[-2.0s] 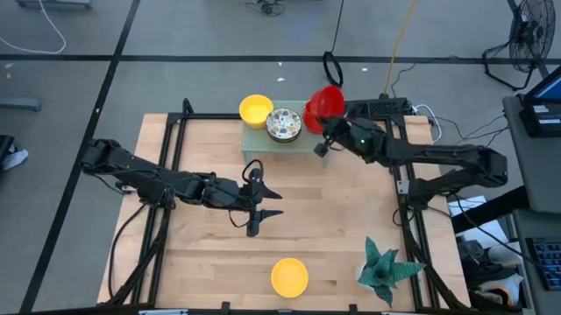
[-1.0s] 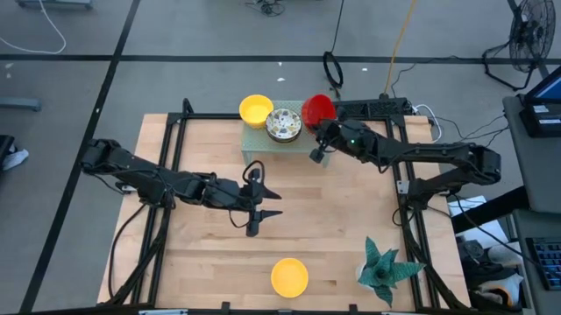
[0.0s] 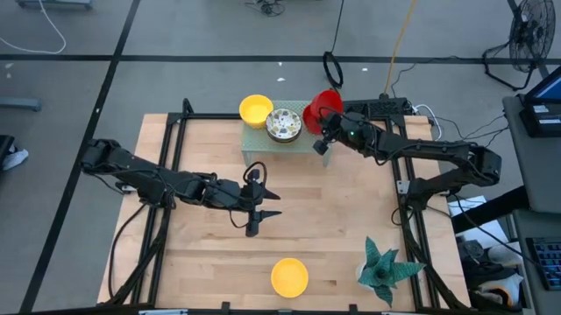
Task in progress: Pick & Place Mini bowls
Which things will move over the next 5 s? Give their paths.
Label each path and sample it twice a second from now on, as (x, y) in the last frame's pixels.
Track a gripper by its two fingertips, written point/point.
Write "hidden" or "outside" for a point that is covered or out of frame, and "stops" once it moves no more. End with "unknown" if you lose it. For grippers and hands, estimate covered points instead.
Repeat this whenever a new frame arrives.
red mini bowl: (327, 105) (321, 115) stops
yellow mini bowl: (289, 277) (289, 277) (289, 277) (289, 277) (289, 277) (286, 272) (282, 267) (270, 241) (257, 210) (251, 152) (250, 108)
robot's left gripper: (282, 198)/(282, 212) (282, 198)/(282, 212) (279, 209)/(278, 222) (274, 248)/(269, 260) (276, 269)/(268, 278) (279, 281)/(271, 290) (275, 276)/(271, 282) (269, 257)/(269, 257) (261, 224)/(261, 224) (262, 174)/(262, 174) (262, 119)/(263, 120)
robot's right gripper: (315, 118)/(315, 118) (313, 120)/(315, 117) (312, 122)/(318, 113) (308, 174)/(309, 164) (312, 200)/(312, 191) (313, 202)/(313, 193) stops

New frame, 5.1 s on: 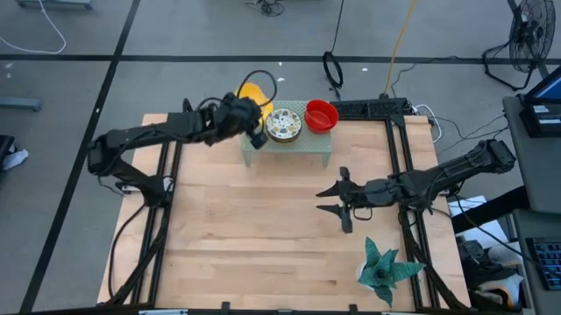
robot's left gripper: (262, 114)/(262, 115) (267, 113)/(267, 113) (265, 115)/(266, 116) (262, 115)/(263, 116) (262, 113)/(266, 118) (250, 100)/(259, 111) (194, 118)/(202, 126) (206, 141)/(211, 145) (209, 147)/(214, 152) (213, 150)/(219, 155) (224, 150)/(229, 156)
robot's right gripper: (316, 205)/(316, 196) (341, 181)/(343, 173) (352, 188)/(353, 179) stops

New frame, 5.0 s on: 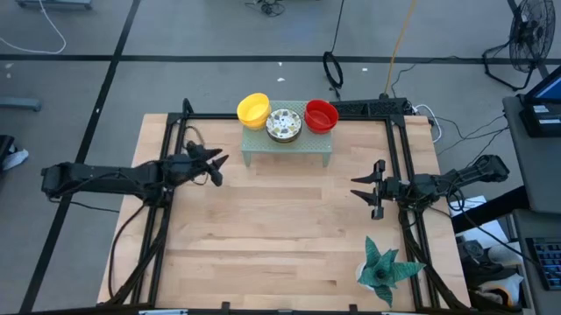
robot's left gripper: (224, 150)/(229, 156) (219, 149)/(223, 155) (213, 146)/(217, 152) (208, 142)/(211, 148) stops

